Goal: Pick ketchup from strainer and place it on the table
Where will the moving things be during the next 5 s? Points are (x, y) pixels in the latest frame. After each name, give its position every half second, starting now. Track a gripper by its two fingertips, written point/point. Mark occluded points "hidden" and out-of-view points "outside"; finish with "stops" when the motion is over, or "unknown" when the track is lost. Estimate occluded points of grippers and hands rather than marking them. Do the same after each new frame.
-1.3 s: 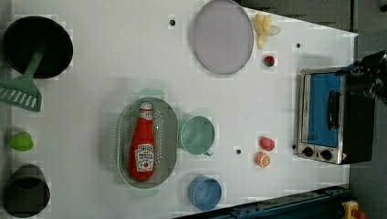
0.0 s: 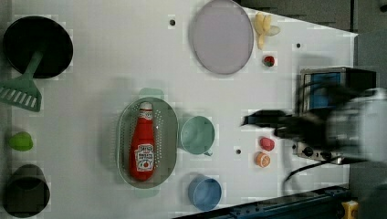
red ketchup bottle: (143, 145) (143, 145) (143, 145) (143, 145) (144, 145) (147, 152) (150, 160) (182, 147) (232, 120) (282, 93) (287, 96)
black robot gripper: (241, 125)/(244, 119) (173, 151)/(173, 147) (150, 148)/(151, 145) (142, 147)/(147, 145) (133, 147)/(143, 146) (133, 153)/(144, 153) (136, 161)/(147, 160) (167, 148)/(178, 146) (218, 121)/(227, 118) (268, 94)/(276, 90) (275, 97)/(282, 93)

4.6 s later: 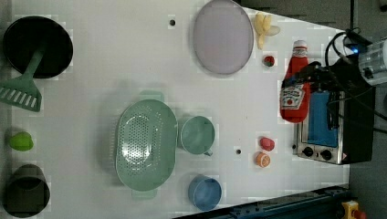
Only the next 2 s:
red ketchup bottle: (296, 85) (283, 100) (268, 110) (251, 110) (244, 108)
black robot gripper: (282, 87)/(290, 82) (272, 100)/(279, 97) (259, 110)/(265, 107) (258, 107)/(263, 103) (269, 100)/(272, 97)

